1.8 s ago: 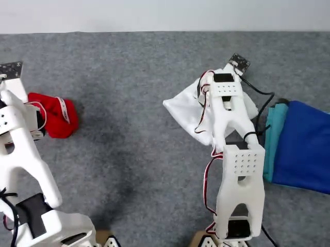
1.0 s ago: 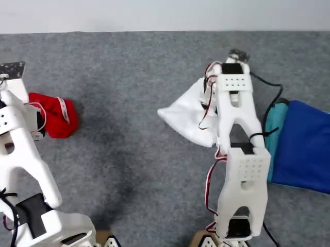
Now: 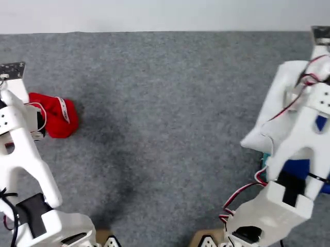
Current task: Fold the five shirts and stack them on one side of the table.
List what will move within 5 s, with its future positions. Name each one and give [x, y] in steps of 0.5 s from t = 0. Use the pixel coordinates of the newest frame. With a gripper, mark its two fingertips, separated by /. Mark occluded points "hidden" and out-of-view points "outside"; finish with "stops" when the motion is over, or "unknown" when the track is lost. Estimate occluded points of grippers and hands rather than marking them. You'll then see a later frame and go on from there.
white folded shirt: [291, 109] [304, 129] [305, 137] stops
red printed T-shirt: [40, 118] [40, 118] [40, 118] [40, 118] [40, 118] [40, 118] [40, 118] [40, 118] [40, 118] [37, 113] [79, 93]
left gripper: [37, 126]/[30, 126] [37, 126]/[30, 126] [37, 127]/[30, 127] [37, 127]/[30, 127] [37, 127]/[30, 127] [37, 127]/[30, 127] [37, 125]/[28, 125] [40, 125]/[28, 123] [45, 123]/[29, 119] [32, 105]/[26, 103] [72, 78]/[65, 76]
right gripper: [297, 99]/[303, 100] [318, 121]/[324, 123] [319, 132]/[327, 133] [307, 133]/[321, 135] [312, 129]/[325, 131] [318, 124]/[328, 128] [318, 132]/[329, 135] [296, 148]/[309, 148] [254, 159]/[267, 155] [250, 161]/[263, 158] [250, 161]/[263, 158]

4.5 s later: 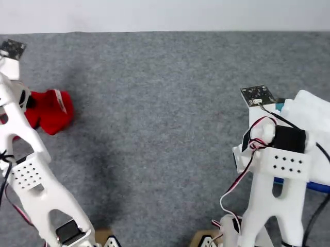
red printed T-shirt: [37, 113] [79, 93] [122, 74] [164, 54] [150, 104] [143, 112] [143, 114] [141, 116] [130, 123] [119, 131] [112, 135]
left gripper: [32, 105]/[26, 103] [72, 78]/[65, 76] [111, 51]/[104, 49] [151, 25]/[144, 22] [114, 95]/[106, 92] [93, 101]/[80, 95] [131, 100]/[115, 91] [124, 110]/[117, 105] [100, 127]/[91, 120] [76, 143]/[65, 135] [84, 148]/[71, 139]
right gripper: [250, 161]/[263, 158] [250, 161]/[263, 158] [250, 161]/[263, 158] [250, 161]/[263, 158] [247, 160]/[260, 157] [232, 160]/[245, 156] stops

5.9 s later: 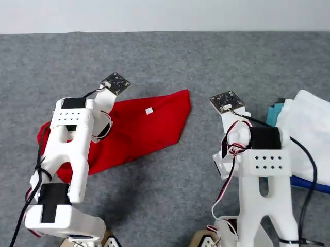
red printed T-shirt: [112, 135] [112, 134] [112, 134] [113, 131] [111, 130] [110, 137] [110, 139] [110, 140] [110, 140] [112, 130] [114, 116]
left gripper: [101, 137]/[94, 132] [103, 139]/[92, 131] [100, 137]/[90, 130] [90, 130]/[85, 126] [72, 140]/[67, 137] [74, 159]/[68, 155] [69, 161]/[63, 157] [62, 158]/[56, 155] [62, 158]/[56, 155] [55, 142]/[49, 140] [44, 118]/[38, 116]
right gripper: [230, 165]/[243, 161] [230, 165]/[243, 161] [230, 165]/[243, 161] [230, 164]/[243, 160] [221, 145]/[235, 140] [193, 126]/[207, 120] [175, 119]/[189, 113] [163, 115]/[174, 110] [158, 109]/[163, 106] [167, 88]/[172, 86] [193, 64]/[200, 61]

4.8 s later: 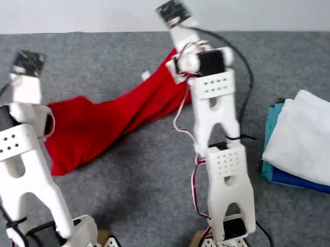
red printed T-shirt: [113, 116] [116, 116] [118, 117] [120, 117] [133, 138] [146, 158] [148, 162] [147, 159] [145, 152] stops
left gripper: [44, 118]/[38, 116] outside outside outside outside [77, 82]/[63, 79] [114, 108]/[99, 100] [123, 113]/[112, 105] [102, 95]/[97, 93] [92, 99]/[85, 95] [91, 100]/[84, 96]
right gripper: [183, 66]/[189, 63] [207, 60]/[216, 59] [232, 55]/[243, 54] [256, 49]/[270, 49] [239, 66]/[250, 65] [223, 82]/[229, 80] [220, 85]/[226, 83] [220, 85]/[226, 83] [218, 89]/[224, 86] [216, 89]/[224, 87] [213, 88]/[222, 85]

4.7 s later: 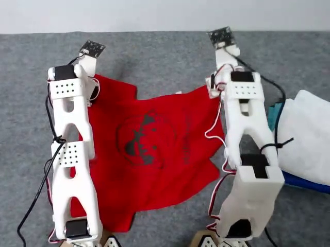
red printed T-shirt: [143, 152] [143, 151] [142, 151] [142, 150] [141, 149] [141, 148] [140, 147] [144, 111] [147, 75] [143, 109] [146, 117]
left gripper: [91, 101]/[84, 97] [91, 100]/[84, 96] [90, 98]/[84, 95] [89, 97]/[84, 94] [83, 94]/[78, 91] [78, 92]/[72, 88] [72, 89]/[66, 85] [53, 52]/[46, 49] [34, 15]/[26, 13] [62, 48]/[55, 44] [80, 66]/[74, 62]
right gripper: [216, 87]/[225, 85] [212, 88]/[220, 85] [208, 88]/[215, 86] [204, 89]/[210, 86] [208, 86]/[214, 84] [212, 83]/[218, 81] [216, 80]/[222, 78] [241, 59]/[251, 58] [266, 39]/[279, 39] [243, 53]/[252, 51] [226, 57]/[233, 54]

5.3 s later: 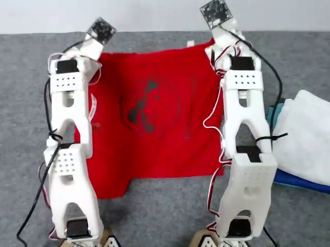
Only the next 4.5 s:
red printed T-shirt: [148, 117] [146, 119] [144, 124] [143, 132] [142, 135] [142, 135] [142, 135] [141, 134] [142, 142] [140, 145]
left gripper: [89, 75]/[85, 71] [89, 73]/[85, 69] [86, 77]/[82, 73] [79, 94]/[76, 88] [79, 110]/[75, 100] [88, 103]/[82, 93] [100, 95]/[95, 90] [92, 87]/[88, 83] [89, 116]/[86, 111] [78, 131]/[75, 125]
right gripper: [217, 58]/[223, 56] [216, 66]/[222, 64] [216, 80]/[221, 77] [215, 100]/[220, 97] [209, 110]/[213, 106] [202, 111]/[207, 107] [202, 111]/[207, 107] [203, 112]/[208, 108] [205, 132]/[210, 128] [206, 139]/[211, 134]

